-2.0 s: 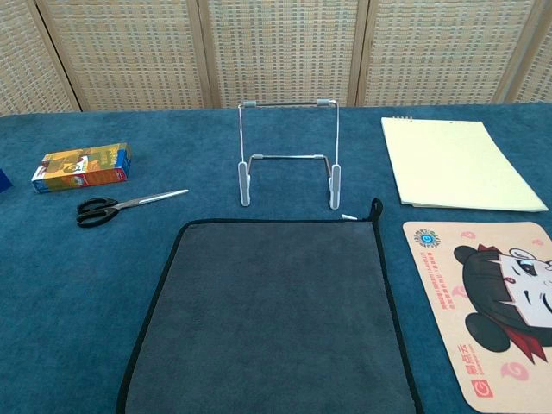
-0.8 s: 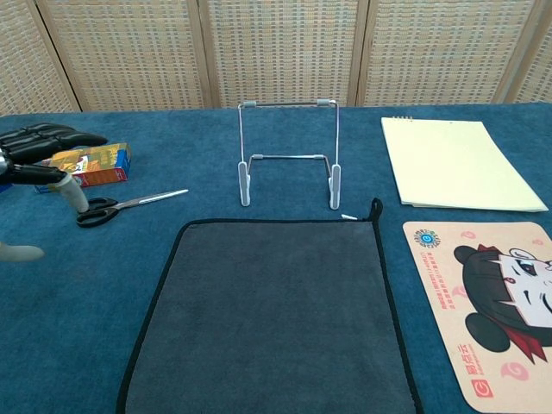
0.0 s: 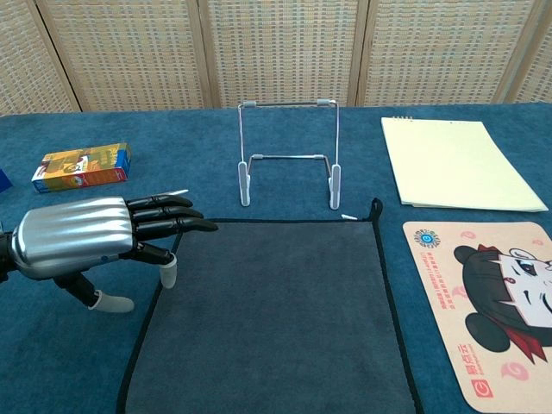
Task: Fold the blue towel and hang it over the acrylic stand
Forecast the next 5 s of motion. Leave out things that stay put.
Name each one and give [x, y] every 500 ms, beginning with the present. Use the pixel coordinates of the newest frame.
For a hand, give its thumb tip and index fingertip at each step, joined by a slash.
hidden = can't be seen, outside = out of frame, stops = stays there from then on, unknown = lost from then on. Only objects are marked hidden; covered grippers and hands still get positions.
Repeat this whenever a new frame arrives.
blue and grey towel: [274, 321] [274, 321] [274, 321] [274, 321] [276, 321] [276, 321] [262, 320] [206, 317] [174, 313] [169, 312] [188, 311]
silver and black robot hand: [132, 306]/[168, 285] [140, 304]/[173, 289] [154, 302]/[185, 288] [164, 303]/[191, 292] [176, 287]/[195, 288] [173, 285]/[185, 288] [159, 277]/[170, 280] [106, 266]/[117, 267] [74, 259]/[87, 261] [88, 258]/[101, 259] [157, 262]/[170, 262]

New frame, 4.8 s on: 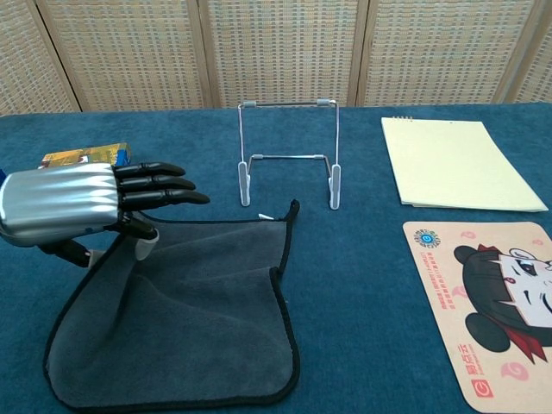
blue and grey towel: [179, 311] [202, 311] [215, 312] [219, 312] [218, 311] [218, 311] [218, 311] [218, 311] [220, 311] [224, 310] [229, 309]
silver and black robot hand: [126, 258]/[140, 258] [203, 268]/[216, 269] [241, 279]/[253, 280] [244, 281]/[290, 257] [219, 264]/[314, 192] [151, 271]/[229, 208] [99, 307]/[154, 269] [123, 325]/[161, 301] [143, 321]/[157, 317] [193, 334]/[201, 335] [248, 352]/[255, 355]

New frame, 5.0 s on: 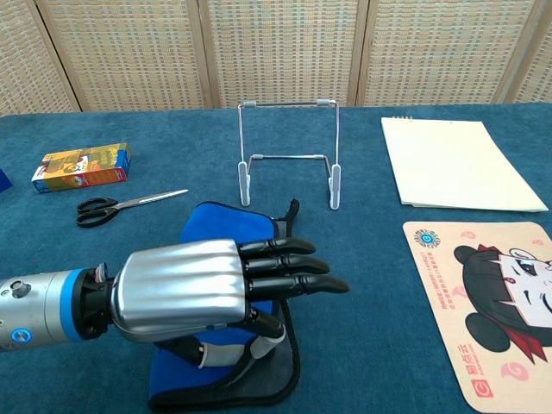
silver and black robot hand: [248, 352]/[255, 355] [260, 357]/[341, 329] [261, 297]/[338, 198] [249, 246]/[308, 130] [183, 193]/[210, 145] [189, 204]/[209, 163] [196, 215]/[211, 181] [202, 225]/[215, 195] [201, 232]/[212, 206] [203, 234]/[211, 212] [204, 233]/[210, 216]

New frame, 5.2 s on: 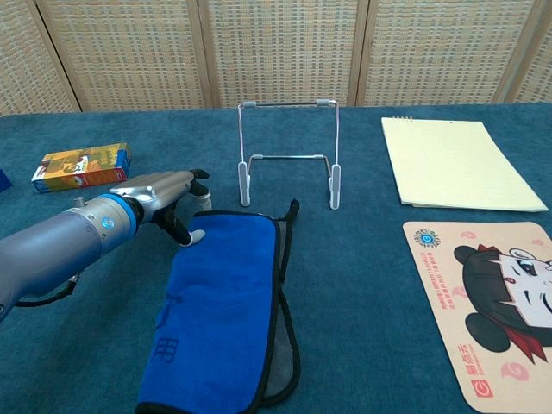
blue and grey towel: [223, 316] [223, 316] [223, 303] [229, 255] [242, 156] [251, 94] [270, 24] [300, 1] [309, 12] [320, 45] [298, 61]
silver and black robot hand: [204, 233]/[208, 217] [202, 232]/[206, 218] [204, 204]/[206, 190] [211, 144]/[214, 127] [217, 55]/[220, 34] outside outside outside outside outside outside

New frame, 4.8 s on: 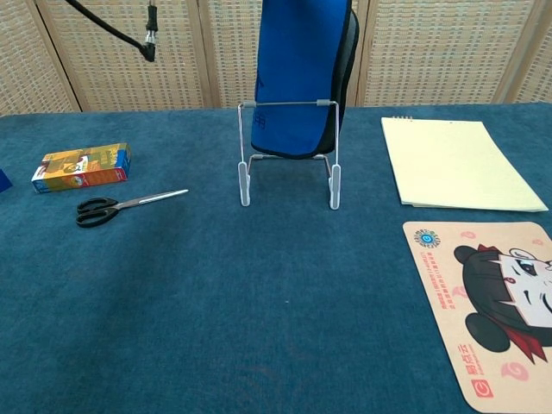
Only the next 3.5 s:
blue and grey towel: [303, 59] [292, 64] [285, 78] [286, 108] [282, 121] [278, 145] stops
silver and black robot hand: outside outside [230, 9]/[231, 0] [223, 67]/[224, 51] [206, 100]/[207, 84] [210, 111]/[229, 23] [129, 84]/[148, 0] outside

